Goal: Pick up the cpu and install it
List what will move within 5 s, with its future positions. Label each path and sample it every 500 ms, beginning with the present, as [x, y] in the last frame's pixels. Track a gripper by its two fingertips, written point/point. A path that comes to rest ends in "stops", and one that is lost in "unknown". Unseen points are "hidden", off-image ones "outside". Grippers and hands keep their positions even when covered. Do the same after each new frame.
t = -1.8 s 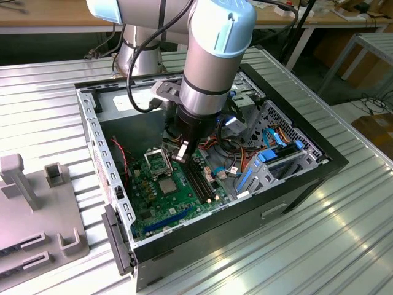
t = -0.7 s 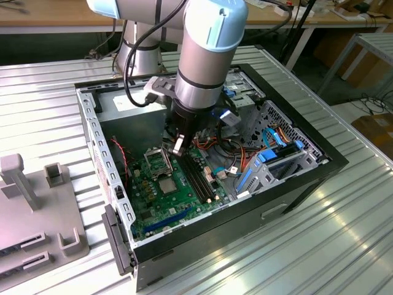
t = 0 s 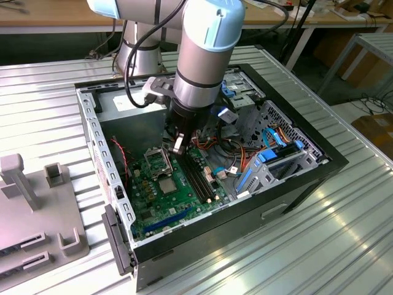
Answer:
gripper: [179, 156]/[179, 156] [178, 155]/[178, 155] [176, 151]/[176, 152] [174, 151]/[174, 151] stops

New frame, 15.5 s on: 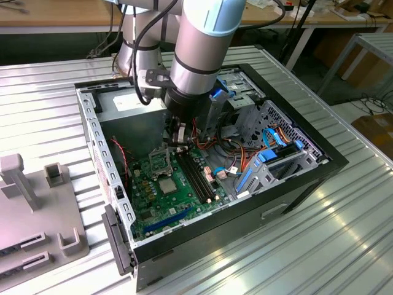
metal CPU socket load plate: [160, 163] [160, 163] [161, 164] [161, 164] [161, 164] [161, 165] [161, 166] [162, 166] [162, 167] [162, 168] [163, 172]
gripper: [173, 145]/[173, 145] [174, 146]/[174, 146] [174, 147]/[174, 147] [175, 147]/[175, 148] [175, 148]/[175, 148] [176, 149]/[176, 149] [176, 150]/[176, 150] [177, 151]/[177, 151] [178, 153]/[178, 153] stops

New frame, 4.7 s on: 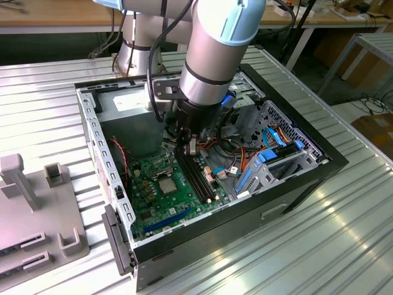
metal CPU socket load plate: [162, 168] [164, 175] [166, 182] stops
gripper: [179, 155]/[179, 155] [179, 156]/[180, 156] [180, 156]/[180, 157] [180, 157]/[180, 158] [180, 157]/[180, 157] [180, 157]/[180, 157] [180, 157]/[180, 157] [180, 156]/[180, 156] [180, 153]/[180, 153] [179, 149]/[179, 150] [180, 146]/[180, 147]

